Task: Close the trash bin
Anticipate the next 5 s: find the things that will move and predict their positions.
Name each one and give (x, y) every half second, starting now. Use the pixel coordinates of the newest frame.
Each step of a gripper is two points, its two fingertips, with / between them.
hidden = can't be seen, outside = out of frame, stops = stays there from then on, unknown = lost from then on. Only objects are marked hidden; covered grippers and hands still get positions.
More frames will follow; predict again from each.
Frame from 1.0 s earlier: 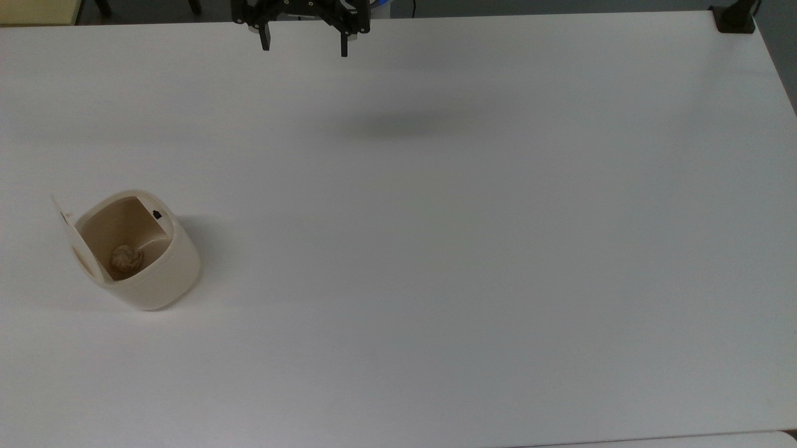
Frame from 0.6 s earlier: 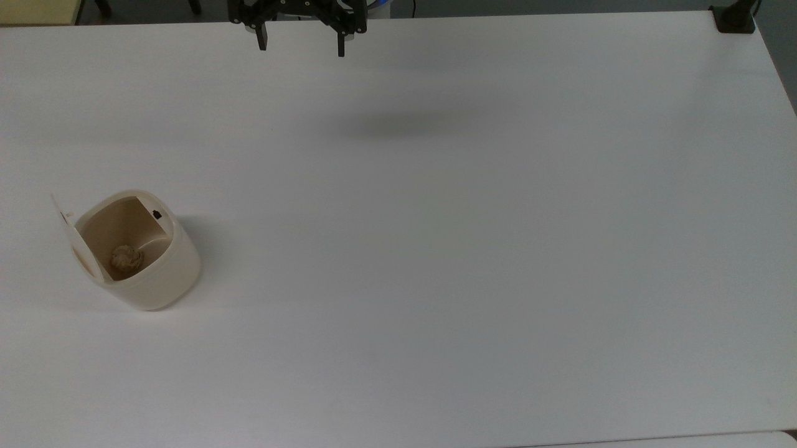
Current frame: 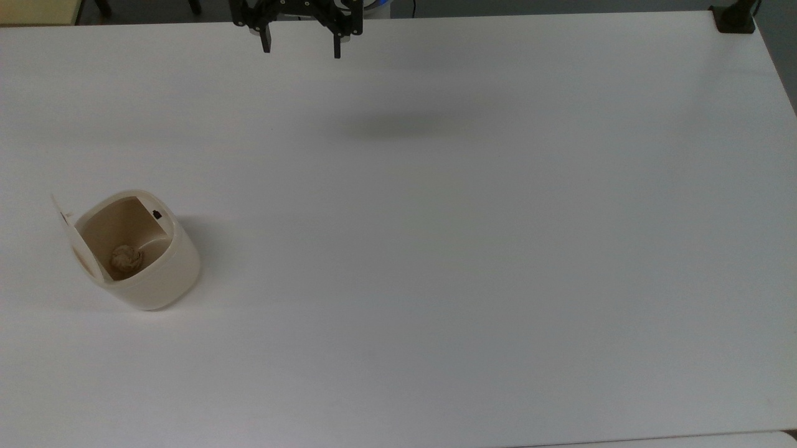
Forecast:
cream trash bin lid: (78, 238) (78, 238) (78, 238) (78, 238) (78, 238) (78, 238) (94, 235) (118, 235) stops
gripper: (270, 50)/(335, 55) (298, 58)/(304, 59) (217, 80)/(217, 80) (67, 122)/(68, 122) (10, 204)/(10, 204) (28, 222)/(29, 222) (85, 225)/(85, 226) (126, 228)/(127, 228) (134, 228)/(134, 228) (133, 228)/(134, 228) (201, 179)/(201, 179)

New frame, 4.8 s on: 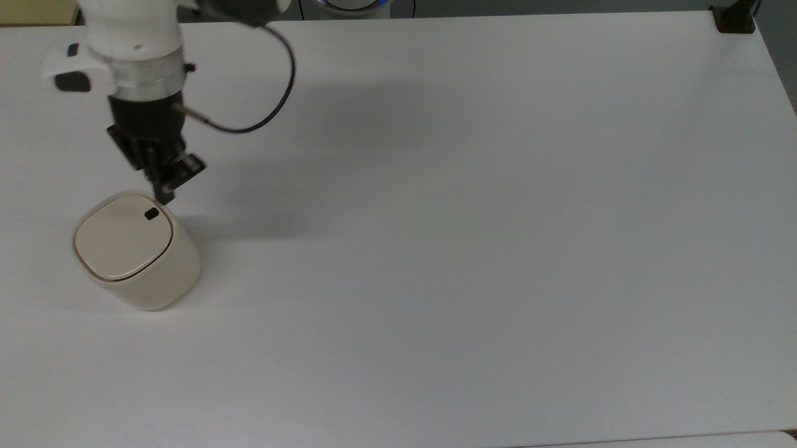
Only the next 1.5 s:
gripper: (165, 204)/(165, 204) (282, 123)/(283, 123) (325, 79)/(333, 79) (282, 72)/(344, 74)

